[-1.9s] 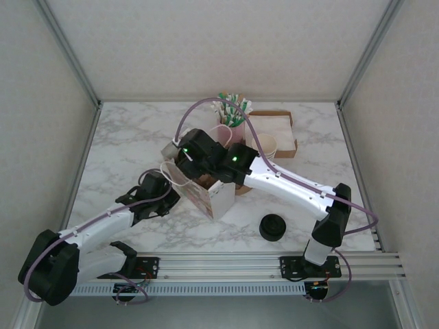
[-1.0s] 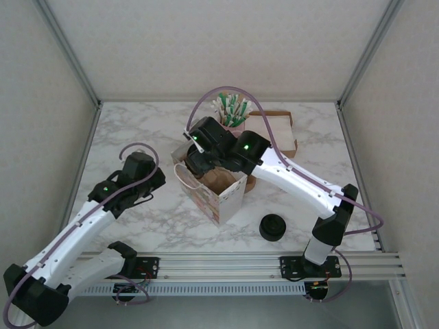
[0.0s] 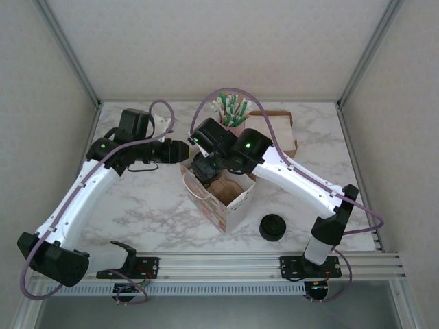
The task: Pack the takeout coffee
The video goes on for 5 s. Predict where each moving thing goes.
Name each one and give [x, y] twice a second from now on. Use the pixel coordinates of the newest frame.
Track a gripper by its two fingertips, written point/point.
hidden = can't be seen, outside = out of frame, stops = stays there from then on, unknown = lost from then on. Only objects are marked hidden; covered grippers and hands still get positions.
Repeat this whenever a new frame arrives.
floral paper bag: [218, 189] [218, 190] [219, 193] [220, 198] [220, 202] [216, 196] [209, 195] [206, 195] stops
coffee cup with black lid: [204, 168] [204, 170] [204, 175] [208, 184] [210, 188] [206, 186] [205, 189] [206, 195] [204, 195] stops
brown pulp cup carrier: [219, 188] [219, 189] [220, 193] [222, 198] [222, 200] [218, 199] [212, 199] stops
left gripper: [190, 148]/[190, 155] [186, 153]/[186, 159] [185, 164]/[185, 169] [186, 171]/[186, 176] [183, 172]/[183, 177] [181, 174]/[181, 178] [176, 174]/[176, 178] [176, 173]/[176, 178] [149, 163]/[151, 169] [152, 184]/[152, 189] [160, 186]/[160, 190]
right gripper: [196, 176]/[212, 164] [196, 178]/[212, 166] [197, 184]/[213, 171] [200, 192]/[216, 180] [203, 196]/[219, 184] [199, 194]/[214, 181] [198, 196]/[213, 184] [199, 202]/[214, 190] [198, 202]/[213, 191] stops

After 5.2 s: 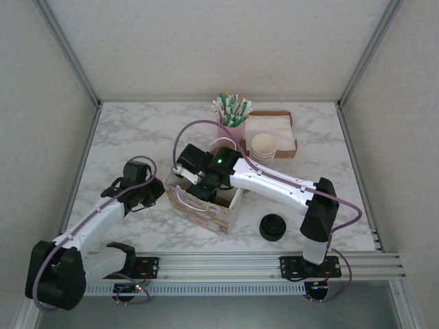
coffee cup with black lid: [202, 195] [200, 195] [198, 195] [196, 194] stops
right gripper: [195, 202]/[210, 190] [193, 202]/[208, 190] [192, 202]/[207, 190] [190, 201]/[205, 189] stops

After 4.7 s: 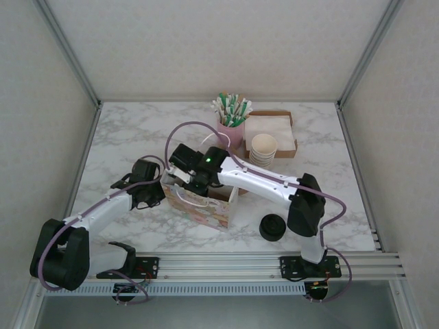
left gripper: [164, 192]/[163, 196] [164, 193]/[163, 197] [164, 193]/[163, 197] [165, 191]/[165, 195] [165, 190]/[165, 194] [165, 188]/[164, 192] [164, 185]/[163, 189] [161, 178]/[160, 182] [152, 171]/[152, 175] stops
right gripper: [188, 198]/[203, 186] [188, 198]/[203, 186] [187, 199]/[204, 185] [182, 192]/[199, 179] [182, 189]/[197, 177] [185, 188]/[196, 177] [189, 184]/[195, 179] [200, 163]/[204, 159] [238, 113]/[238, 108] [244, 114]/[245, 103] [239, 123]/[241, 110]

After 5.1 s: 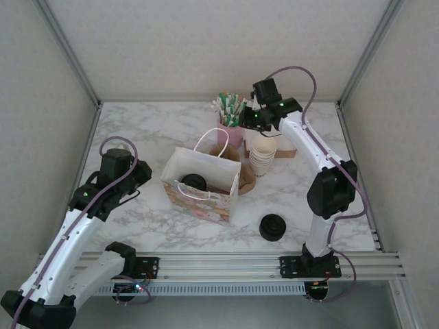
green straw: [235, 121] [235, 121] [239, 126] [243, 131] [239, 148] [221, 176] [204, 178] stops
white napkin: [270, 133] [270, 133] [270, 133] [270, 133] [270, 133] [270, 133] [270, 133] [270, 133] [270, 133] [269, 125] [267, 103]
right gripper: [238, 124]/[240, 112] [237, 119]/[239, 115] [252, 124]/[253, 121] [267, 130]/[268, 126] [265, 144]/[265, 140] [249, 157]/[248, 152] [277, 114]/[279, 108] [281, 127]/[271, 118] [281, 135]/[269, 127] [277, 130]/[272, 127] [272, 108]/[272, 104]

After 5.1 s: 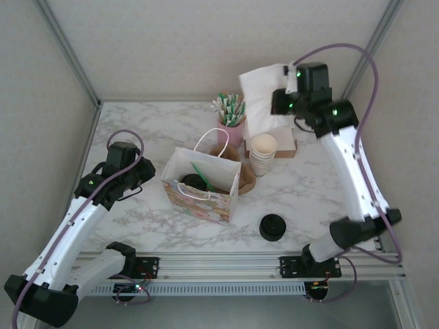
white napkin: [267, 100] [207, 140] [193, 145] [202, 144] [199, 157] [197, 168] [202, 174] [204, 179] stops
left gripper: [153, 169]/[154, 173] [152, 168]/[153, 173] [151, 168]/[152, 173] [150, 168]/[151, 173] [150, 168]/[151, 173] [149, 167]/[151, 172] [142, 161]/[154, 169] [119, 153]/[152, 154] [100, 148]/[139, 141] [99, 167]/[137, 152] [107, 169]/[142, 156]
right gripper: [272, 106]/[272, 101] [216, 141]/[216, 138] [204, 146]/[203, 142] [210, 150]/[208, 145] [202, 174]/[203, 170] [195, 182]/[197, 179] [195, 181]/[198, 175] [214, 157]/[222, 152] [275, 131]/[322, 127] [289, 157]/[328, 160] [287, 155]/[325, 159]

